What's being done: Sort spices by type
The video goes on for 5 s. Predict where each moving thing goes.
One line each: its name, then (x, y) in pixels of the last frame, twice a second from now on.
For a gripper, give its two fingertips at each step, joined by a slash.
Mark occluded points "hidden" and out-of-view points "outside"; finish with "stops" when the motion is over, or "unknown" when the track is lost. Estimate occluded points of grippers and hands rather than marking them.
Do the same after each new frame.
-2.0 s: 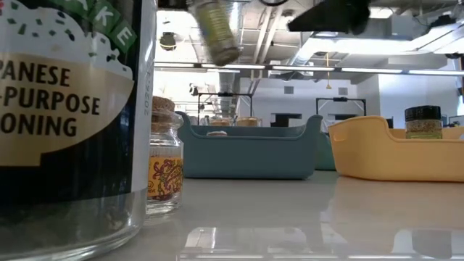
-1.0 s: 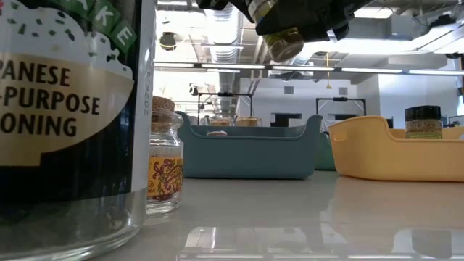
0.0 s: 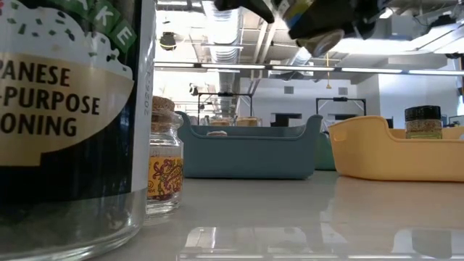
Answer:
green-labelled spice jar with black lid: (307, 18) (339, 9) (367, 1) hidden hidden hidden hidden hidden hidden hidden hidden
robot's left gripper: (269, 14)/outside outside (188, 4)/outside outside outside outside outside outside outside outside outside
robot's right gripper: (296, 33)/(302, 40) (334, 23)/(339, 34) (338, 4)/(344, 20) outside outside outside outside outside outside outside outside

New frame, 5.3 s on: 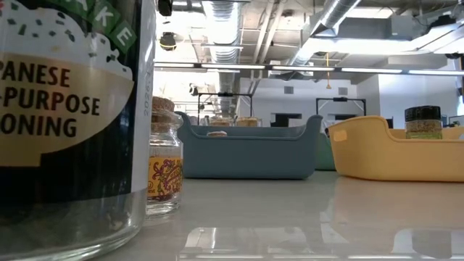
green-labelled spice jar with black lid: hidden hidden hidden hidden hidden hidden hidden (213, 0) (205, 7) (203, 8) (202, 9)
robot's left gripper: outside outside outside outside outside outside outside outside (229, 1)/outside (229, 4)/outside (228, 5)/outside
robot's right gripper: outside outside outside outside outside outside outside outside/(215, 20) outside outside outside

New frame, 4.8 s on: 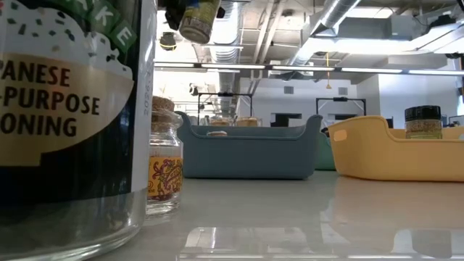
green-labelled spice jar with black lid: (202, 9) (203, 9) (204, 10) (210, 11) (253, 19) (332, 47) (353, 90) (374, 133) (377, 134) (380, 135) (383, 136)
robot's left gripper: (229, 2)/outside (229, 2)/outside (229, 4)/outside (229, 6)/outside outside outside outside outside outside outside outside
robot's right gripper: outside outside/(212, 1) outside outside outside/(252, 8) (336, 35)/(341, 46) (349, 102)/(360, 106) (358, 112)/(371, 114) (363, 115)/(377, 117) (364, 115)/(378, 117) (368, 114)/(381, 116)

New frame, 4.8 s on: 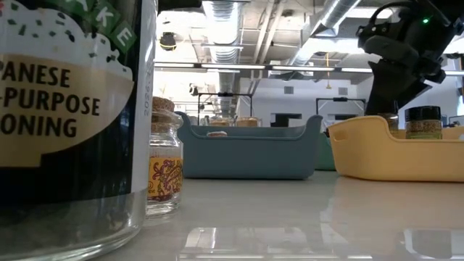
robot's left gripper: outside outside outside outside (195, 16)/outside (192, 16)/outside outside outside stops
robot's right gripper: (367, 115)/(380, 116) (368, 115)/(382, 116) (365, 111)/(382, 114) (370, 92)/(388, 93) (368, 66)/(384, 72) (410, 41)/(434, 50) outside outside outside outside (316, 47)/(327, 60)

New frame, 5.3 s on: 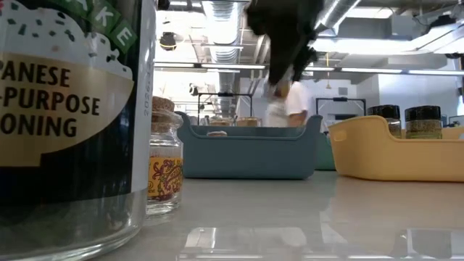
small glass jar with cork stopper: (278, 105) (276, 135) (275, 153) stops
robot's left gripper: outside outside outside (163, 25)/outside (182, 30)/outside (151, 55)/(165, 50) (110, 98)/(128, 96) (109, 118)/(128, 119) (109, 118)/(127, 119) (107, 119)/(126, 121) (103, 126)/(122, 129)
robot's right gripper: (275, 88)/(283, 94) (271, 142)/(280, 142) (263, 89)/(273, 99) (276, 25)/(285, 42) (335, 47)/(348, 56) (331, 52)/(349, 64) (325, 56)/(344, 67) (321, 53)/(340, 66) stops

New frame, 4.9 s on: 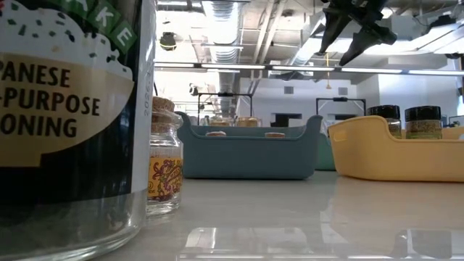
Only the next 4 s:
dark spice jar with gold lid: hidden hidden hidden hidden (180, 46) (219, 38) (234, 37) (248, 30) (251, 28)
robot's left gripper: (104, 125)/(123, 127) (105, 130)/(120, 132) (112, 110)/(127, 111) (144, 63)/(159, 58) (174, 39)/(189, 29) (214, 31)/(229, 17) (225, 30)/(241, 15) (239, 24)/(255, 8) (242, 23)/(260, 4)
robot's right gripper: (320, 53)/(340, 66) (320, 53)/(340, 66) (327, 50)/(346, 62) (348, 58)/(364, 71) (297, 19)/(299, 45) (259, 28)/(262, 48) (247, 34)/(255, 49) (247, 44)/(256, 56) (249, 47)/(256, 56)

